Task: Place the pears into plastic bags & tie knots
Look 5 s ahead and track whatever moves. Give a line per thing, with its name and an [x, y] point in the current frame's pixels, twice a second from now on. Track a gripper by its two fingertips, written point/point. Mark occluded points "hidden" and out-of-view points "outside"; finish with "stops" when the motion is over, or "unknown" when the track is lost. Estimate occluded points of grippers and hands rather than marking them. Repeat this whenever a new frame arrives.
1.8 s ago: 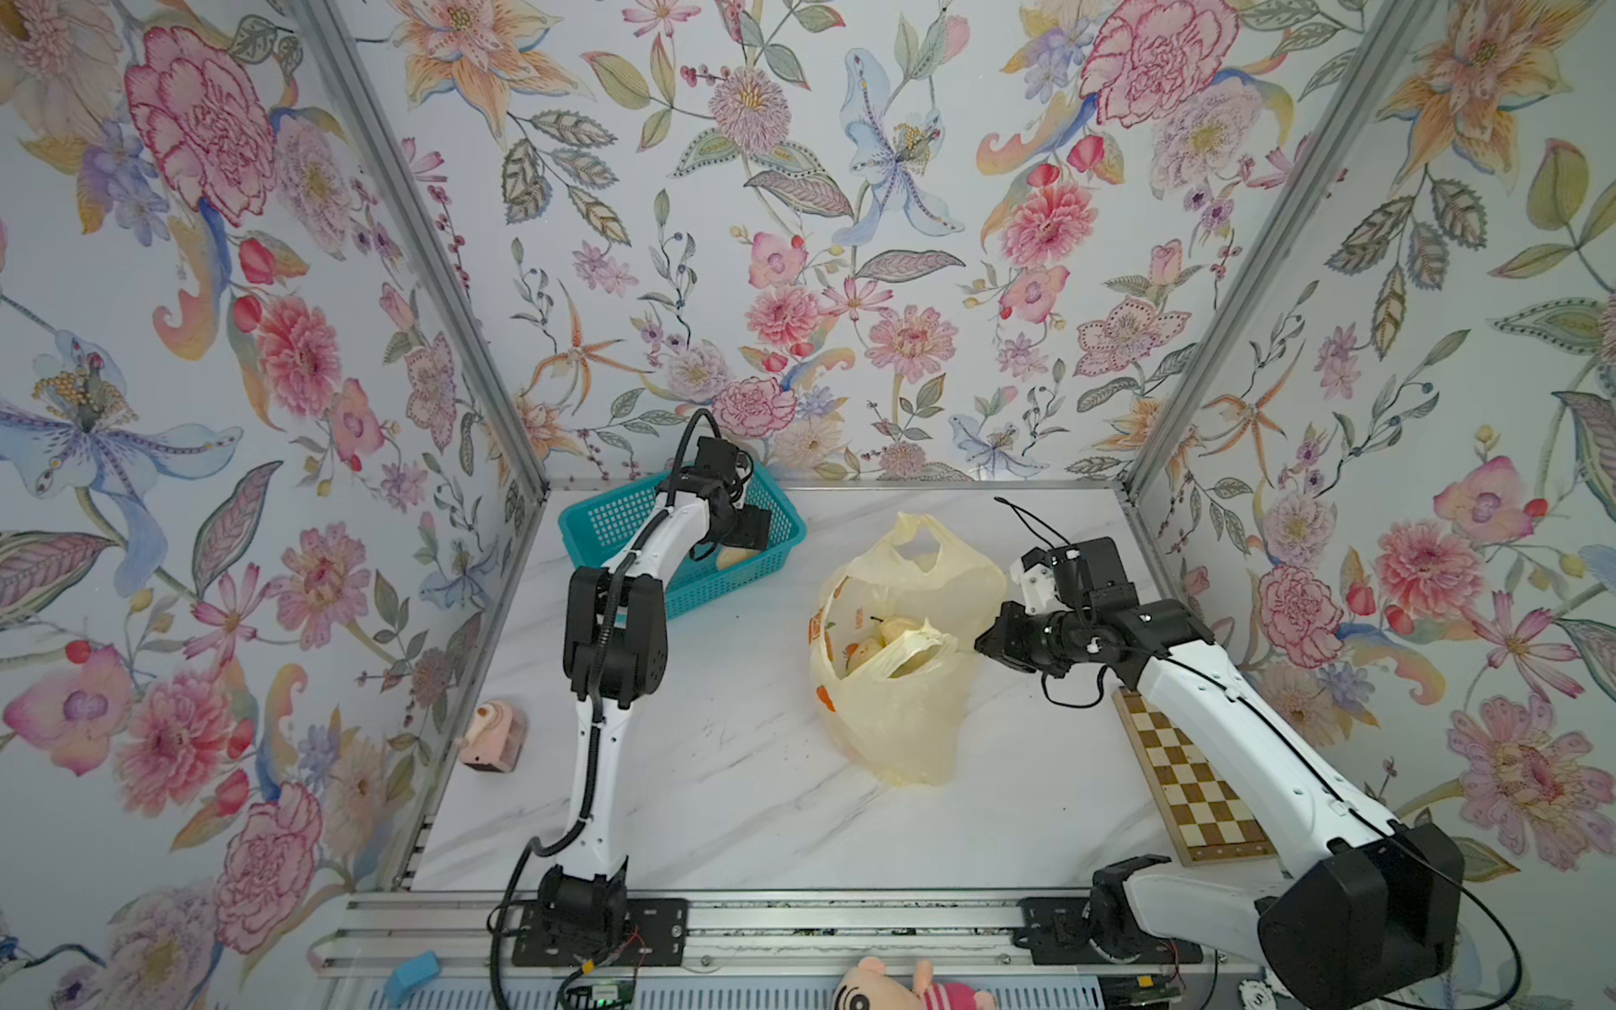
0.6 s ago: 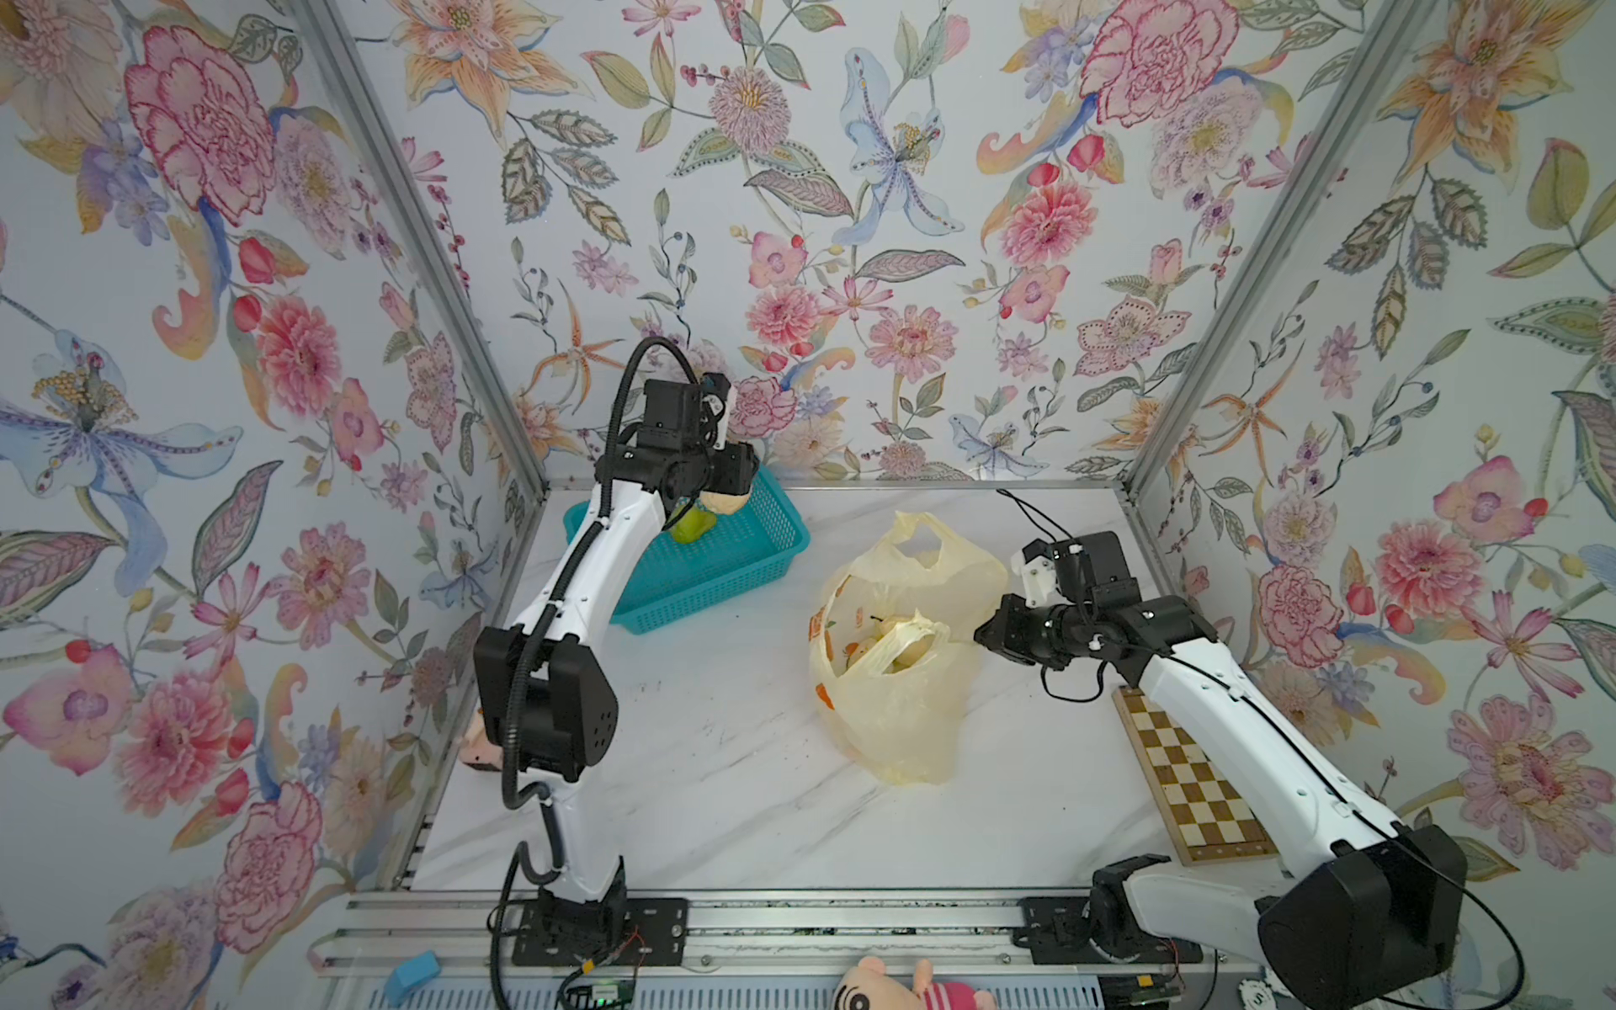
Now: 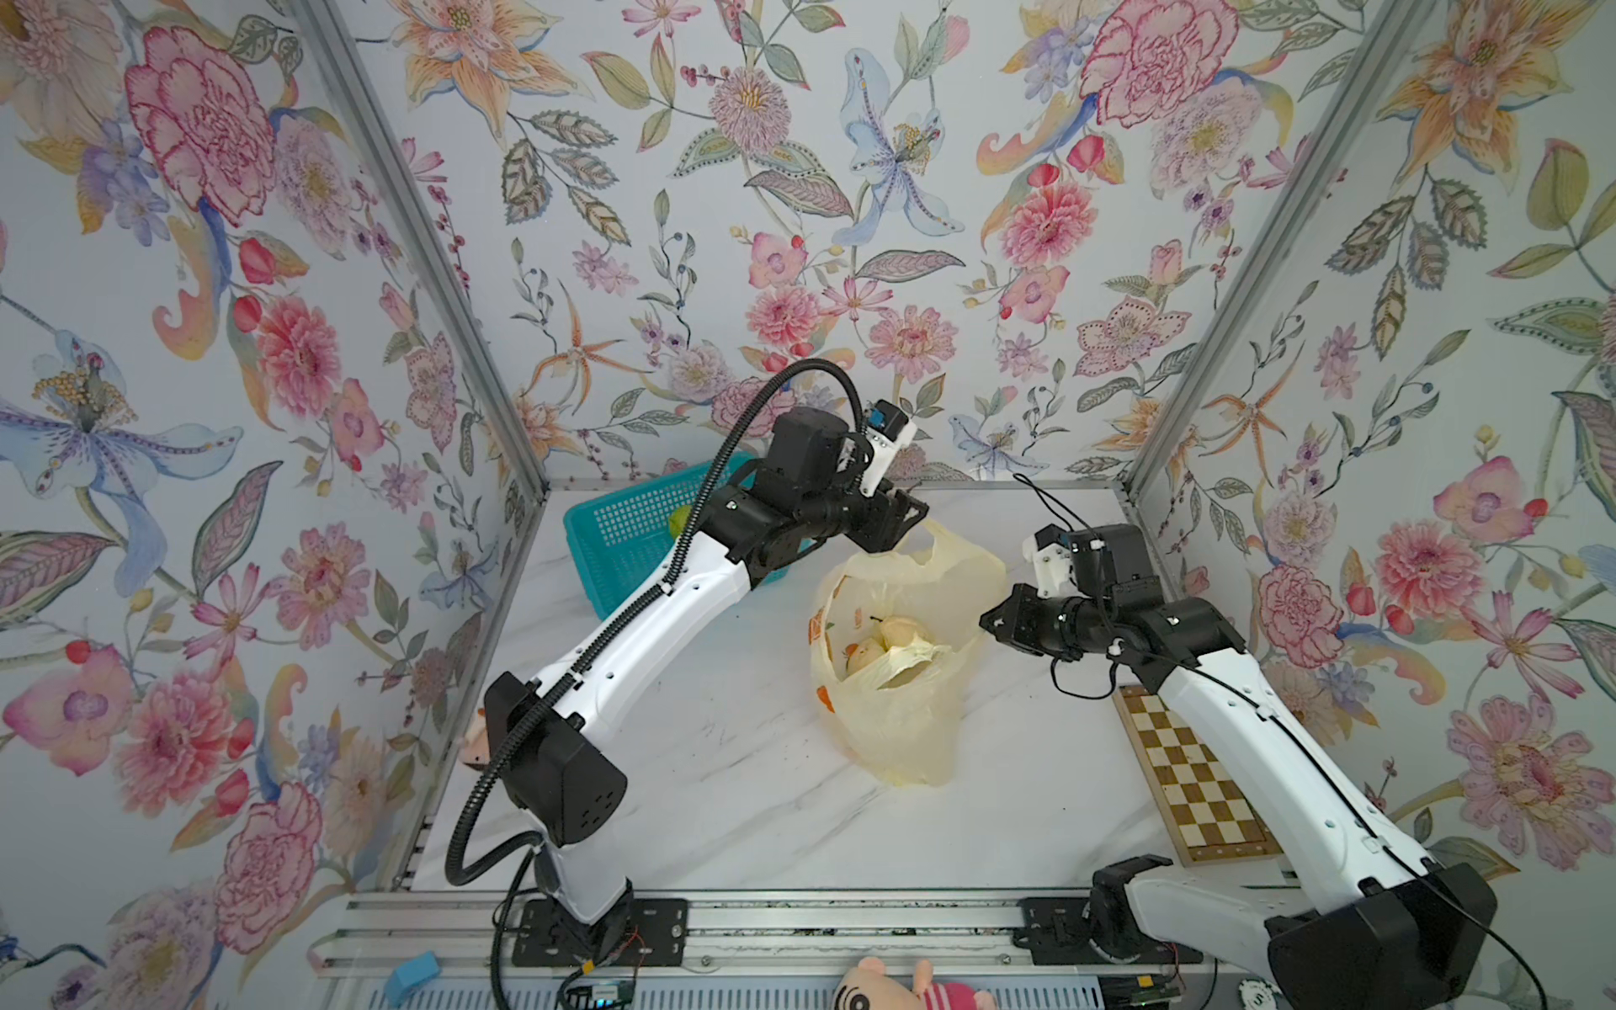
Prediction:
green pear: [692, 523] [692, 523] [692, 523] [692, 523] [692, 523] [692, 523] hidden hidden [734, 497] [858, 531] [879, 646]
robot's left gripper: [895, 491]/[926, 511] [921, 583]/[946, 612] [906, 542]/[946, 583] [834, 449]/[890, 481] [685, 470]/[745, 476] [662, 504]/[712, 490] [667, 527]/[711, 507] [673, 534]/[701, 520] [695, 484]/[727, 476] [856, 522]/[888, 540] [869, 585]/[910, 611]

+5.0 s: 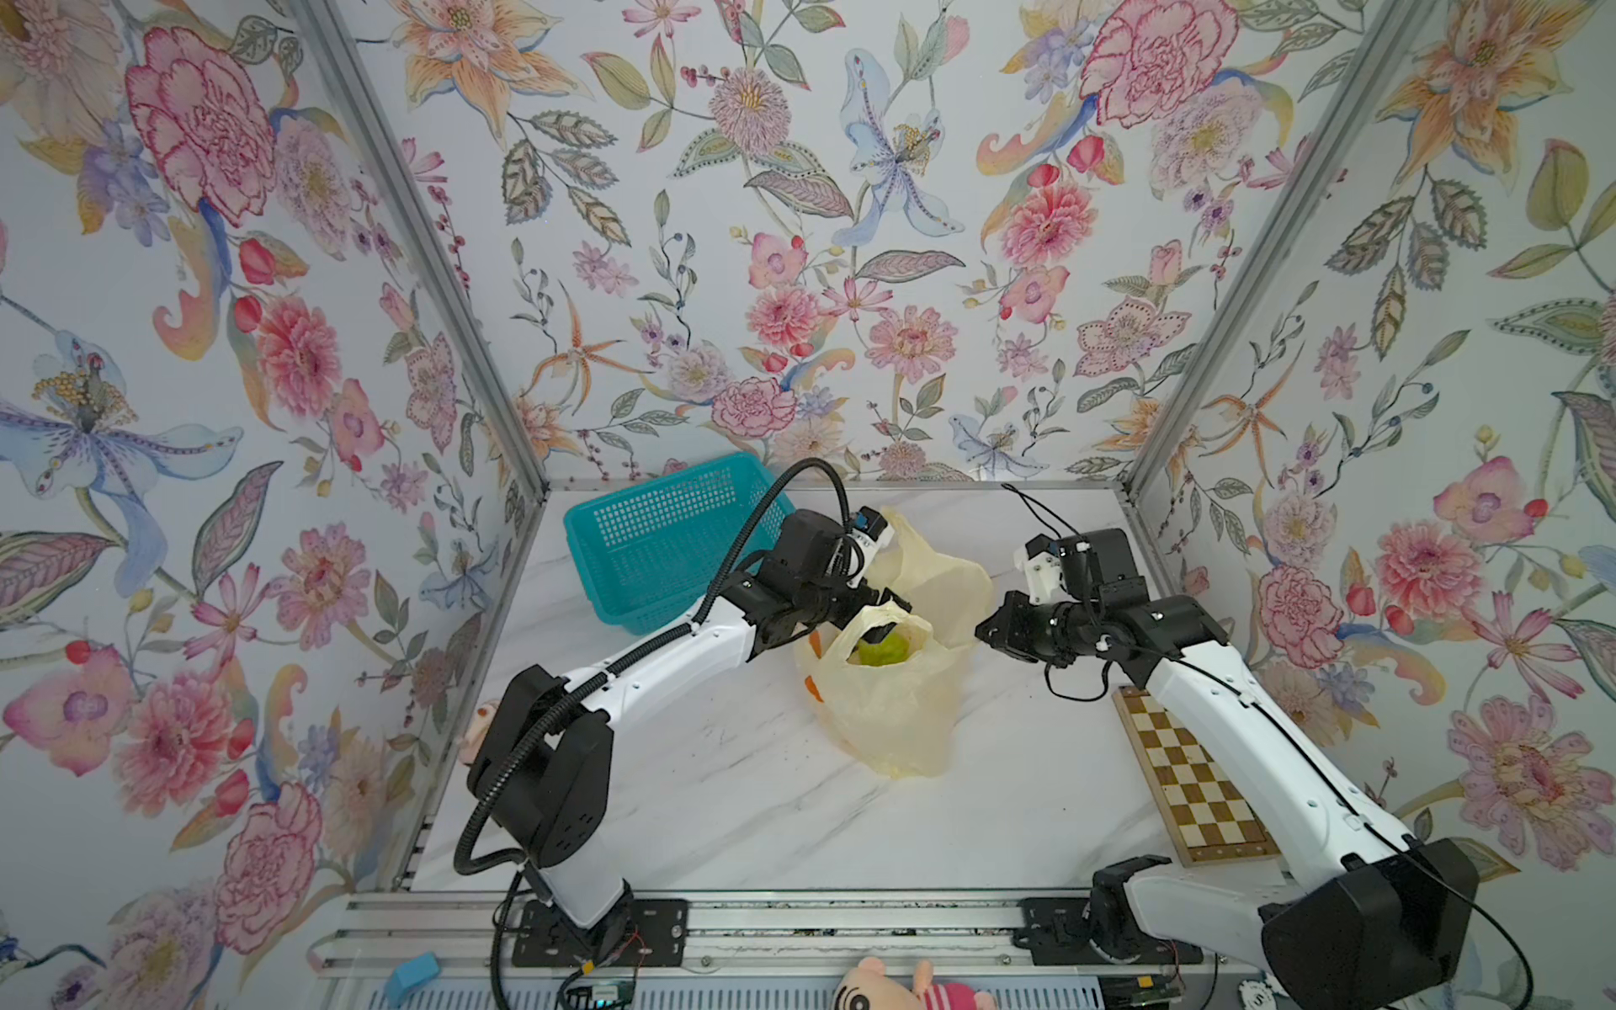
robot's left gripper: [869, 585]/[910, 611] [860, 530]/[906, 562] [856, 532]/[899, 562] [856, 532]/[900, 563] [853, 521]/[898, 551] [784, 485]/[838, 510] [833, 523]/[895, 557] [859, 530]/[919, 561] [835, 557]/[905, 594] [891, 548]/[919, 562] [894, 574]/[895, 575]
robot's right gripper: [978, 629]/[978, 629] [976, 625]/[985, 628] [938, 614]/[953, 592] [893, 632]/[898, 595] [884, 596]/[884, 596] [909, 541]/[909, 541] [897, 523]/[897, 523] [886, 533]/[886, 533] [888, 534]/[888, 534] [883, 536]/[884, 536] [902, 531]/[929, 518]

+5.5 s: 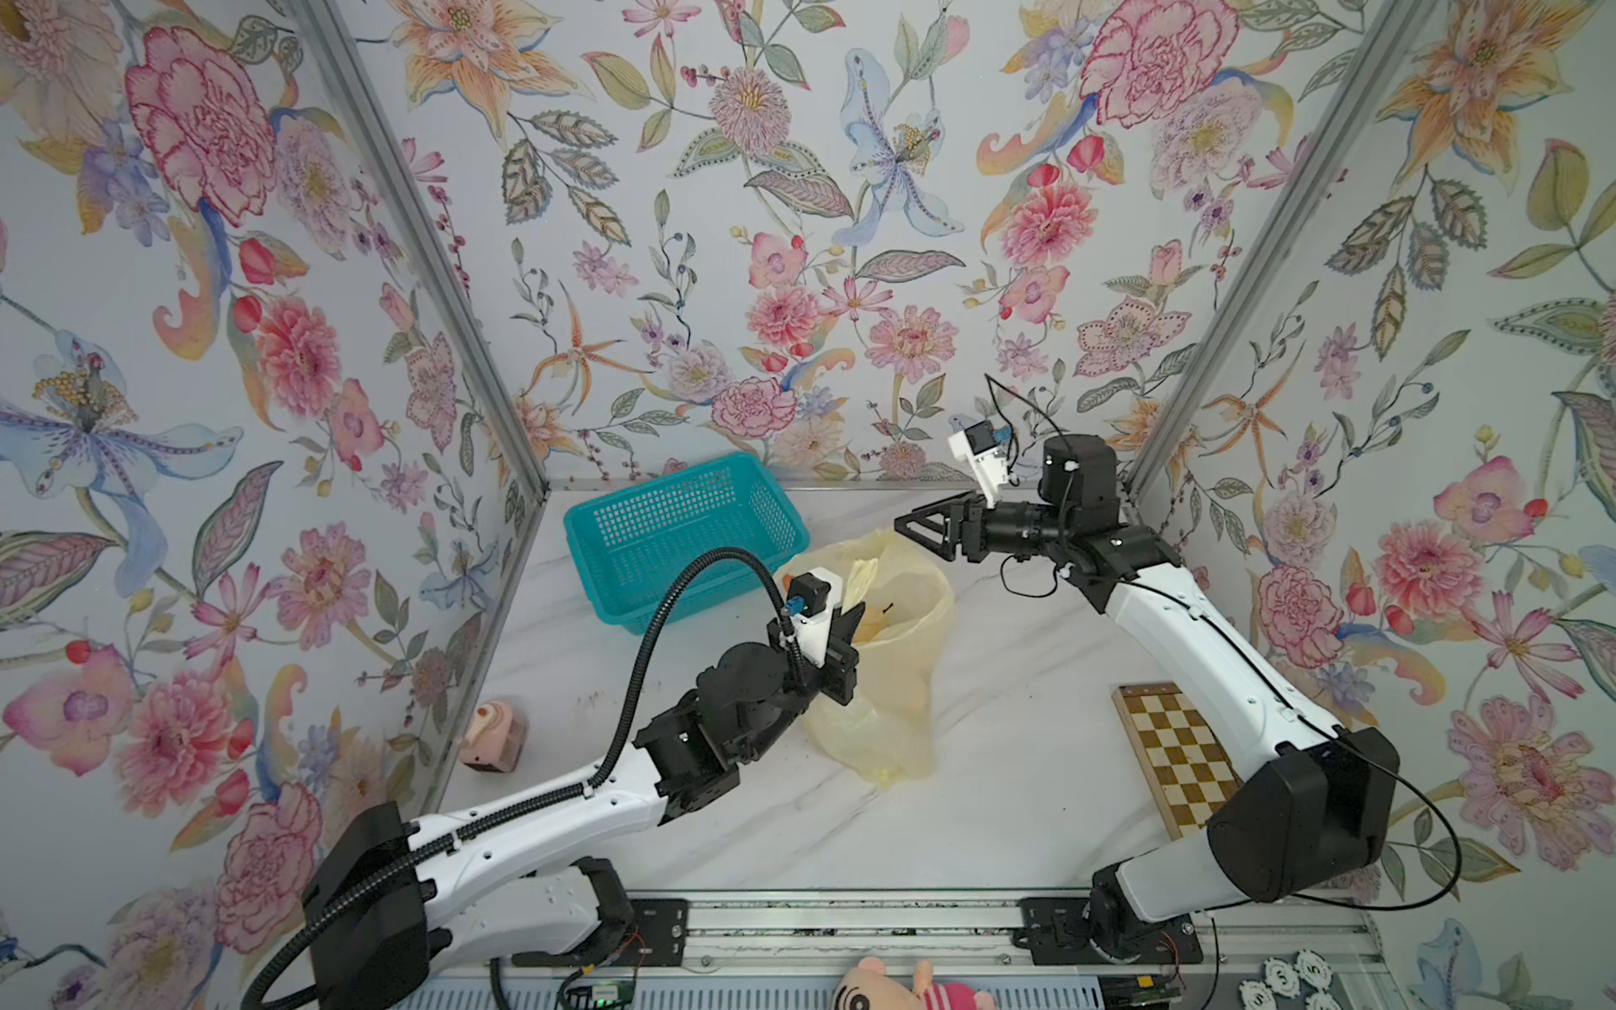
yellow plastic bag: [871, 651] [869, 654] [866, 659] [852, 652] [830, 635] [848, 647] [856, 648] [837, 653] [814, 667] stops
robot's left gripper: [862, 605]/[863, 606] [853, 613]/[854, 613] [854, 615]/[855, 616] [835, 594]/[836, 595] [821, 485]/[822, 485] [847, 527]/[848, 527] [846, 527]/[846, 528] [855, 547]/[855, 548] [854, 560]/[855, 562] [853, 561]/[853, 562] [820, 526]/[845, 571]
robot's right gripper: [898, 525]/[914, 515] [907, 488]/[929, 475] [859, 537]/[872, 548] [876, 508]/[876, 508] [951, 520]/[951, 520] [927, 556]/[948, 541] [895, 504]/[912, 487] [914, 537]/[931, 492] [884, 543]/[889, 504] [872, 546]/[873, 518] [858, 529]/[858, 529]

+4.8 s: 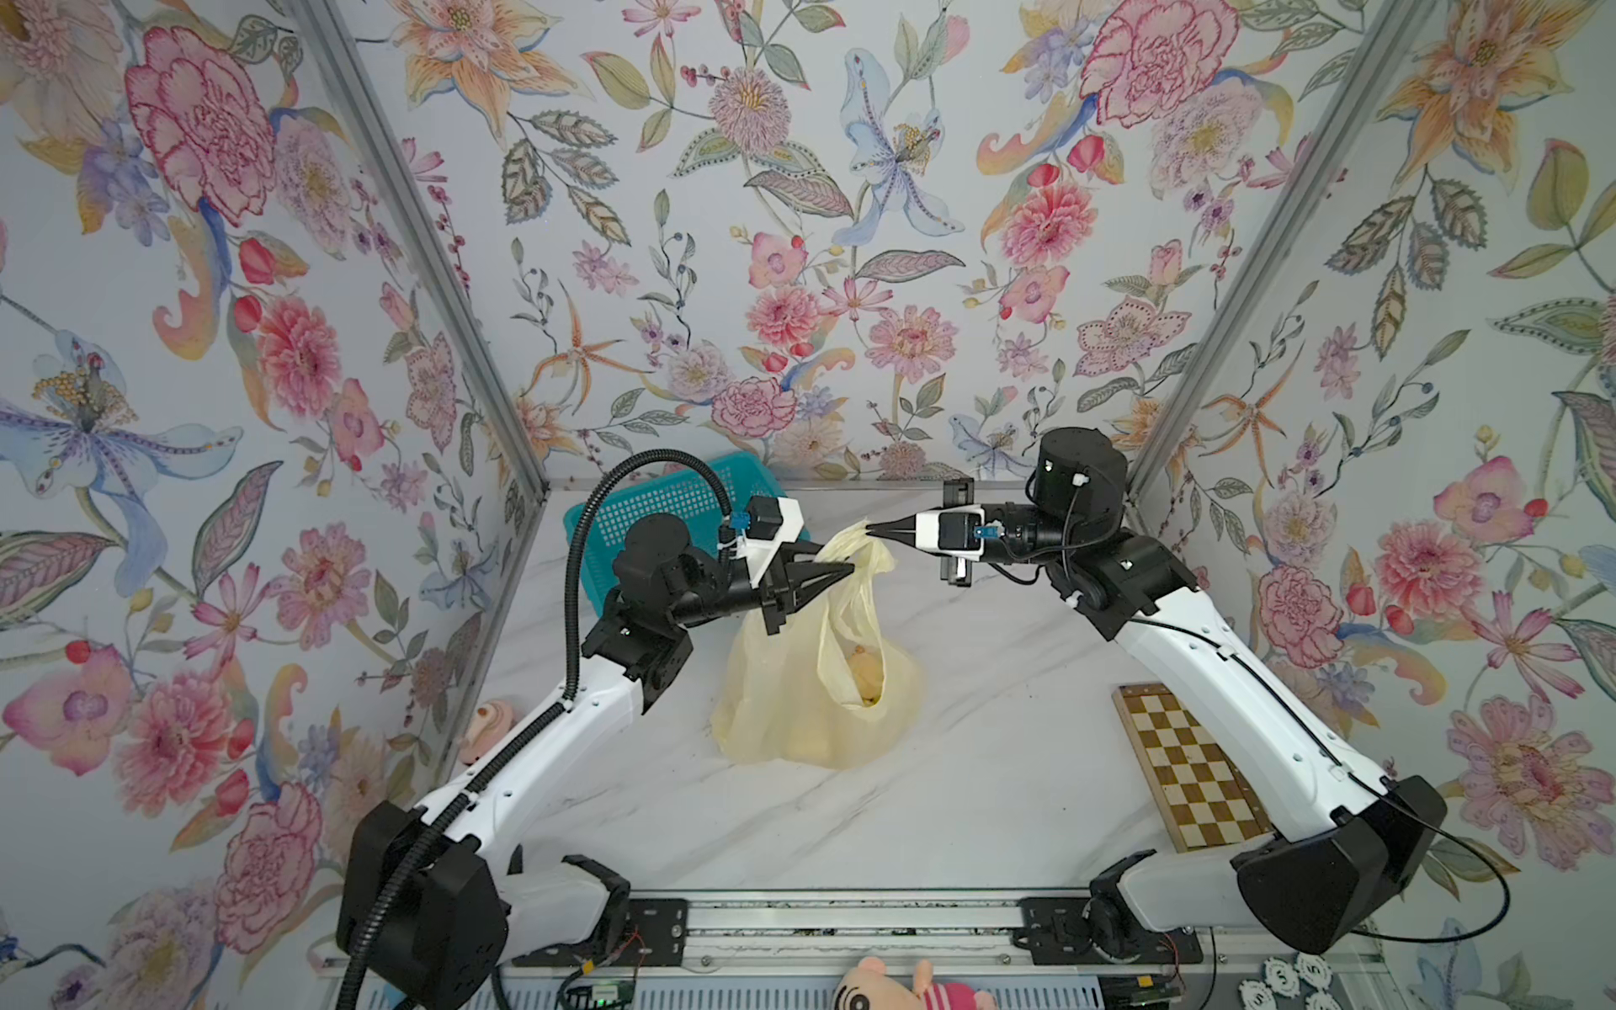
yellow plastic bag: [816, 667] [816, 664] [817, 664] [817, 664] [816, 664] [814, 666] [811, 669] [813, 667] [851, 641] [827, 653] [812, 659]
robot's left gripper: [849, 555]/[853, 568] [807, 497]/[846, 546] [799, 536]/[813, 550] [788, 541]/[806, 559] [800, 553]/[806, 560] [801, 565]/[803, 566] [788, 557]/[789, 558] [788, 554]/[789, 555] [761, 540]/[762, 541] [795, 531]/[796, 532] [789, 528]/[790, 529]
robot's right gripper: [869, 533]/[869, 533] [832, 535]/[832, 535] [816, 549]/[816, 549] [811, 546]/[812, 546] [811, 546]/[811, 546] [874, 549]/[899, 503] [873, 580]/[902, 529] [847, 549]/[866, 492] [925, 475]/[936, 450] [945, 533]/[954, 521] [943, 592]/[974, 534]

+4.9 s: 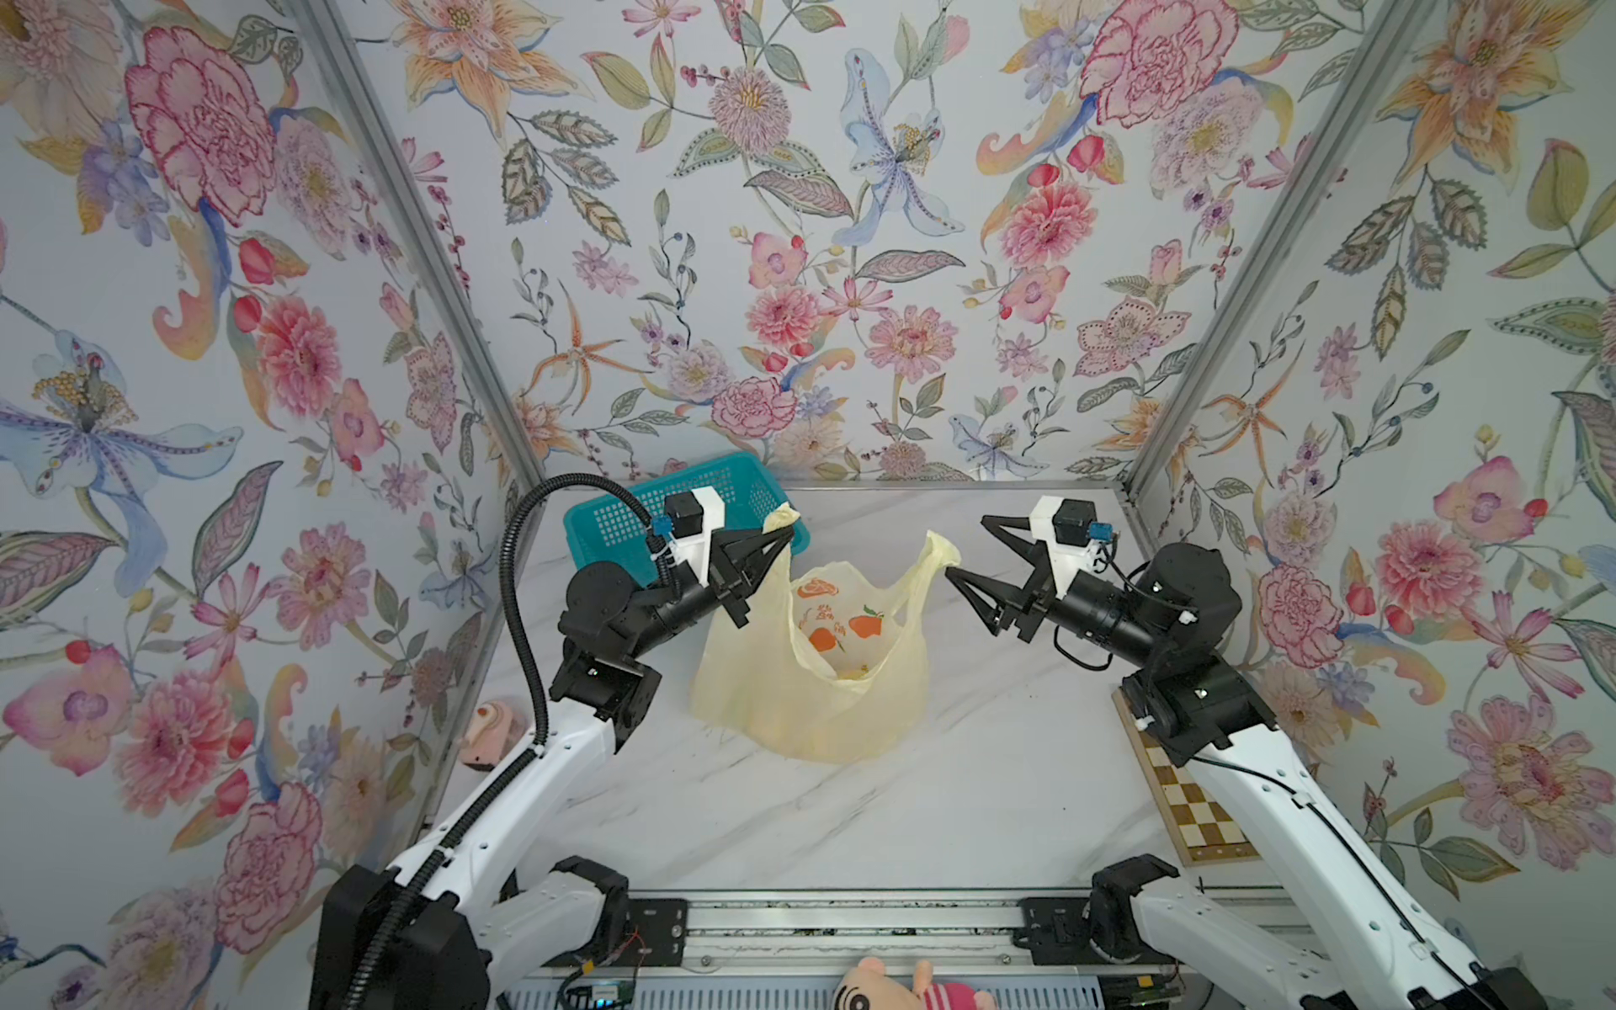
yellow plastic bag: [813, 659] [809, 661] [816, 658] [858, 659] [871, 669] stops
robot's left gripper: [791, 528]/[791, 529] [789, 530]/[790, 531] [789, 531]/[790, 532] [818, 531]/[819, 532] [836, 569]/[850, 593] [824, 575]/[844, 614] [826, 523]/[855, 582] [849, 524]/[872, 576] [876, 566]/[882, 584] [872, 560]/[884, 598] [879, 577]/[885, 596]
robot's right gripper: [946, 574]/[980, 525] [904, 621]/[925, 560] [900, 582]/[903, 572] [908, 566]/[908, 566] [858, 623]/[858, 623] [858, 598]/[858, 597] [859, 582]/[859, 582] [899, 558]/[900, 558] [897, 568]/[897, 568] [867, 574]/[867, 574] [864, 586]/[864, 586]

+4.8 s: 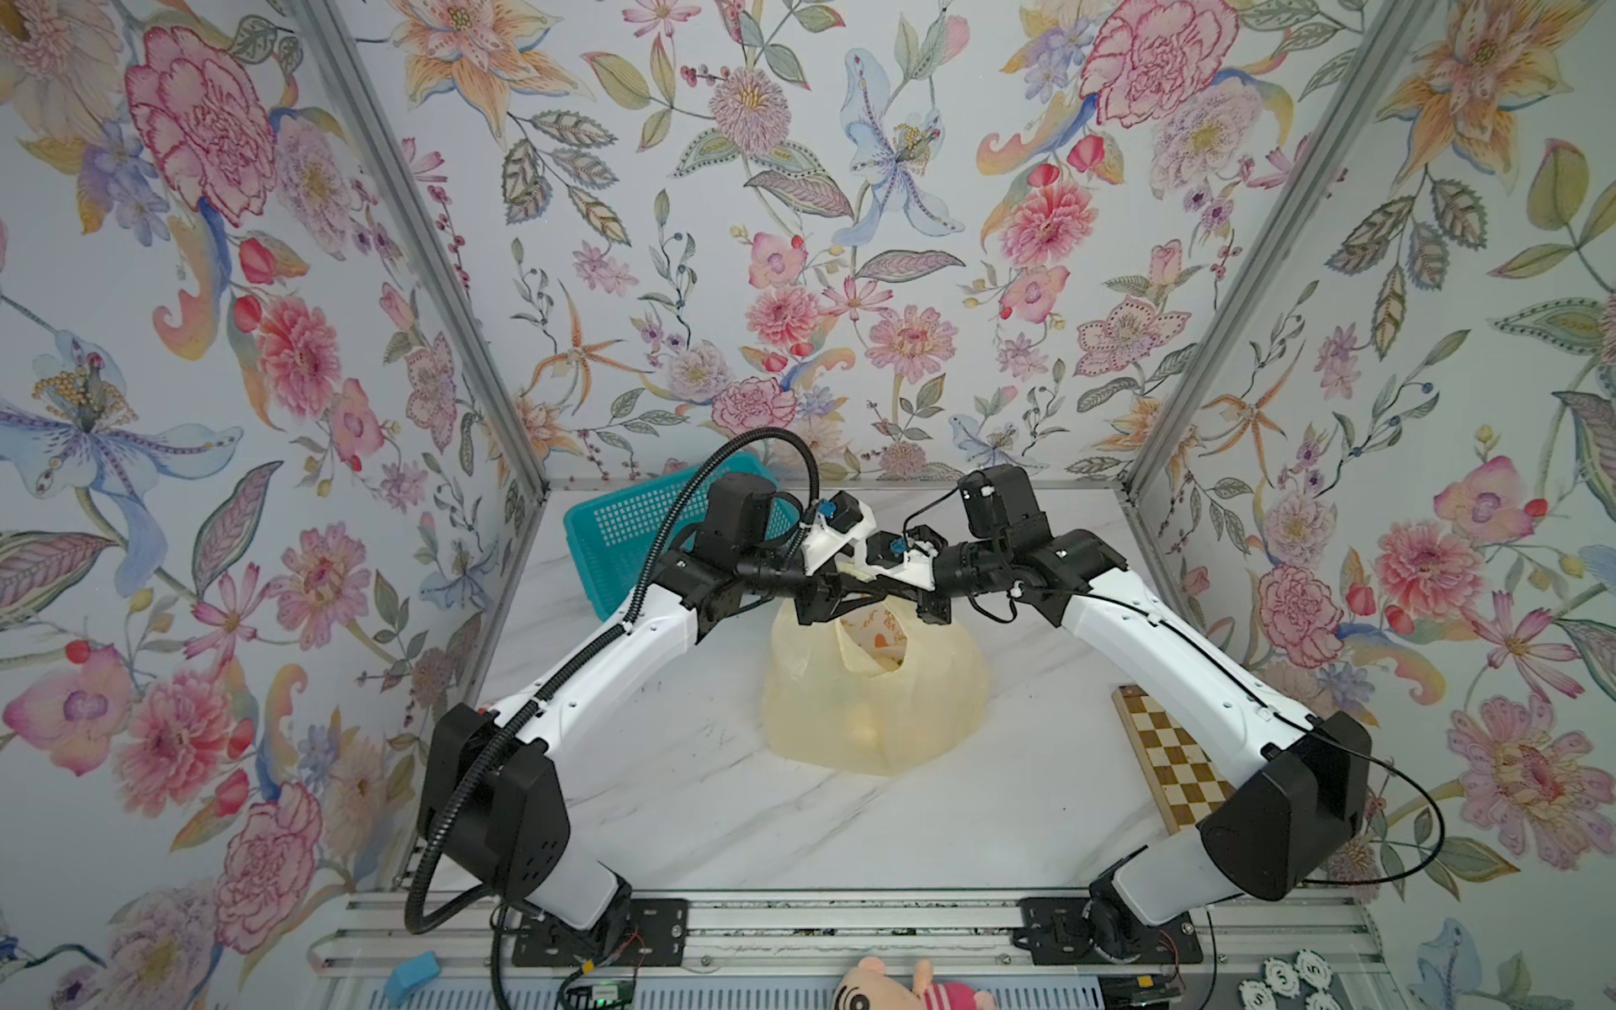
robot's left gripper: [878, 569]/[886, 595] [876, 571]/[885, 603] [877, 572]/[883, 593] [881, 582]/[882, 583] [883, 582]/[884, 583] [884, 580]/[884, 581] [881, 581]/[883, 587] [880, 591]/[882, 599] [878, 590]/[879, 591] [883, 597]/[883, 598] [898, 601]/[899, 602]
robot's right gripper: [863, 585]/[863, 585] [867, 596]/[867, 596] [868, 599]/[868, 599] [886, 613]/[896, 569] [882, 551]/[889, 539] [876, 557]/[883, 548] [886, 548]/[886, 548] [924, 527]/[924, 527] [941, 597]/[941, 597] [900, 659]/[900, 659] [905, 612]/[905, 612]

